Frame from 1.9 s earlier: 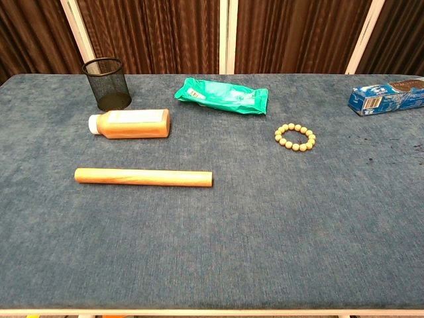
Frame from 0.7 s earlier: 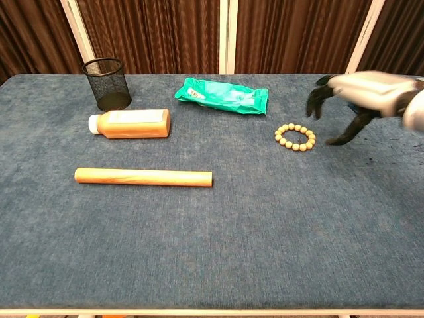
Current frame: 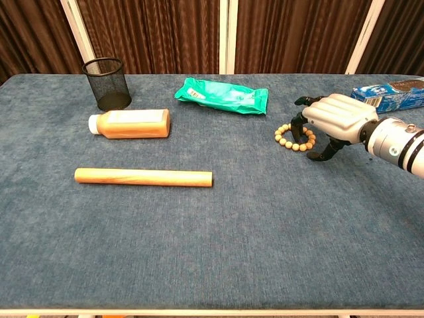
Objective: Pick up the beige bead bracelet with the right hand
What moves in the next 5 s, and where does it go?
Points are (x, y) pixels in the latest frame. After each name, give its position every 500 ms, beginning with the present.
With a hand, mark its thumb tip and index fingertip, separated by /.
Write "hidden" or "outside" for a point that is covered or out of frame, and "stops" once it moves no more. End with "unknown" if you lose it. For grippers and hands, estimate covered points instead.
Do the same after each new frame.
beige bead bracelet: (295, 137) (296, 139) (297, 125) (327, 100) (319, 83) (312, 101) (306, 104) (310, 111) (312, 114) (315, 111) (315, 111)
right robot hand: (307, 155)/(297, 142) (307, 153)/(301, 145) (314, 122)/(307, 119) (339, 88)/(330, 86) (382, 25)/(311, 69) (361, 38)/(331, 95) (352, 54)/(345, 97) (330, 70)/(330, 107) (318, 83)/(323, 111) (325, 85)/(327, 110) (334, 89)/(326, 111)

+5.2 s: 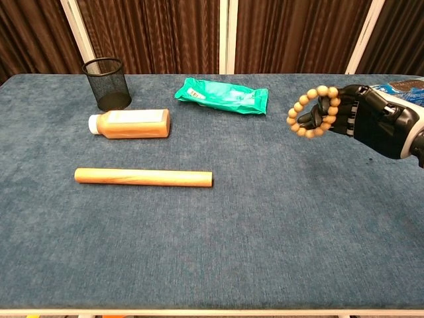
beige bead bracelet: (313, 112) (312, 108) (316, 108) (327, 115) (329, 118) (333, 117) (329, 116) (324, 114) (322, 112) (327, 109) (293, 160)
right robot hand: (337, 92)/(323, 113) (333, 93)/(310, 98) (350, 77)/(326, 92) (374, 50)/(358, 95) (341, 87)/(348, 107) (340, 89)/(346, 109) (338, 92)/(328, 105) (340, 97)/(314, 101) (346, 102)/(309, 98) (349, 81)/(313, 99) (325, 132)/(317, 119)

